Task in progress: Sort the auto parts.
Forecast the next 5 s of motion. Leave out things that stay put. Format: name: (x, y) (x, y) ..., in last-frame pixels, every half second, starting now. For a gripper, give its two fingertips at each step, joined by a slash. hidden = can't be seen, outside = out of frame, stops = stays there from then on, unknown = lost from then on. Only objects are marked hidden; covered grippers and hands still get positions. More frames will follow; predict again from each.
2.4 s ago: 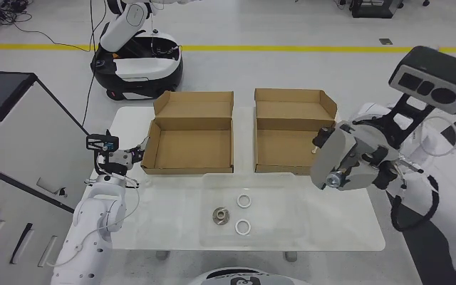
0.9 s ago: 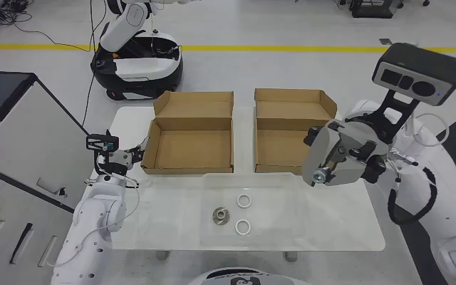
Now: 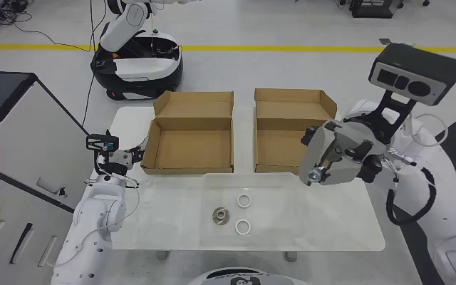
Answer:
small metal bolt: (314, 175) (304, 148) (333, 133) (321, 110) (314, 120) (307, 137) (302, 148) (301, 150) (300, 152) hidden hidden
robot's right gripper: (307, 172)/(306, 171) (302, 148)/(301, 147) (335, 133)/(335, 133) (324, 110)/(324, 110) (317, 119)/(317, 119) (310, 135)/(310, 135) (304, 150)/(305, 150) (307, 149)/(307, 149) (304, 151)/(304, 151) (302, 154)/(302, 154) (289, 158)/(311, 139)

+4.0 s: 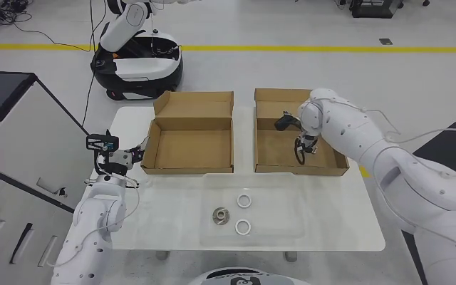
robot's left gripper: (105, 133)/(151, 139) (105, 133)/(151, 139) (105, 133)/(151, 139) (105, 133)/(151, 139) (105, 133)/(151, 139) (105, 133)/(151, 139) (105, 133)/(151, 139) (105, 133)/(151, 139) (116, 127)/(161, 139) (149, 117)/(192, 146) (194, 124)/(226, 165)
robot's right gripper: (304, 151)/(304, 151) (302, 154)/(302, 154) (289, 158)/(311, 139) (285, 147)/(309, 124) (280, 159)/(299, 131) (291, 179)/(293, 149) (328, 174)/(304, 153) (344, 167)/(314, 151) stops

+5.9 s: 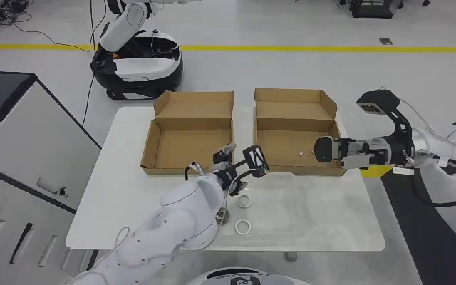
robot's left gripper: (226, 142)/(245, 186) (238, 151)/(250, 197) (239, 160)/(250, 205) (239, 169)/(248, 215) (240, 173)/(248, 219) (242, 175)/(251, 220) (245, 181)/(251, 223) (249, 191)/(250, 204) (247, 194)/(248, 204) (245, 193)/(247, 206) (245, 193)/(248, 212)

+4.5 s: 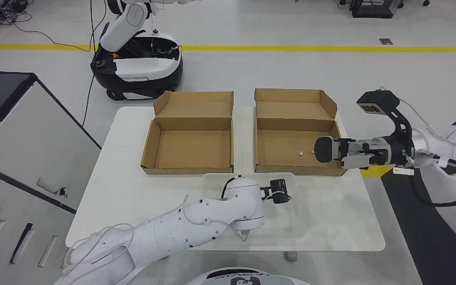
white ring: hidden hidden hidden hidden hidden hidden hidden hidden hidden (242, 197) (230, 188)
robot's left gripper: (245, 193)/(247, 206) (245, 193)/(248, 212) (243, 191)/(246, 211) (240, 191)/(243, 211) (241, 195)/(244, 215) (241, 195)/(243, 213) (241, 197)/(243, 212) (241, 198)/(243, 210) (245, 201)/(245, 202) (242, 192)/(242, 192) (232, 179)/(233, 179)

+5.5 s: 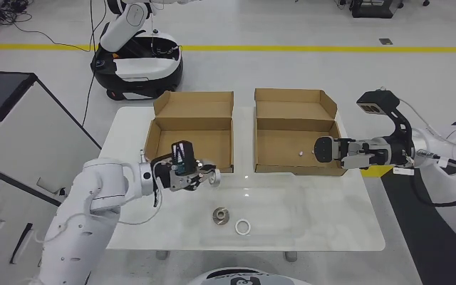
white ring: (214, 177) (203, 179) (191, 182) (189, 183) (189, 183) (189, 183) (188, 181) (173, 176) (149, 168) (176, 180) (152, 177)
robot's left gripper: (216, 168)/(216, 169) (210, 166)/(210, 167) (193, 172)/(193, 173) (193, 172)/(193, 173) (193, 172)/(193, 173) (193, 172)/(193, 173) (194, 172)/(194, 173) (179, 157)/(179, 158) (156, 148)/(156, 150) (184, 165)/(184, 166) (167, 163)/(167, 165)

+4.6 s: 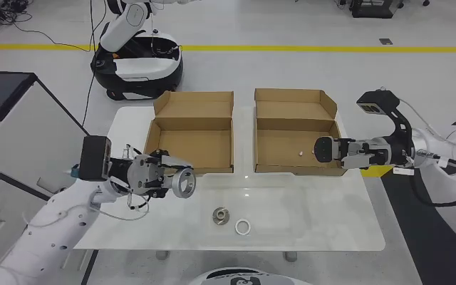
white ring: (184, 183) (145, 176) (158, 176) (163, 165) (190, 126) (204, 130) (218, 134) (217, 140) (212, 146) stops
robot's left gripper: (189, 169)/(189, 170) (152, 157)/(152, 159) (165, 159)/(164, 161) (165, 151)/(165, 152) (199, 117)/(200, 118) (221, 123)/(222, 124) (227, 127)/(227, 128) (214, 133)/(214, 133) (209, 142)/(209, 142) (209, 144)/(211, 147) (205, 119)/(217, 151)

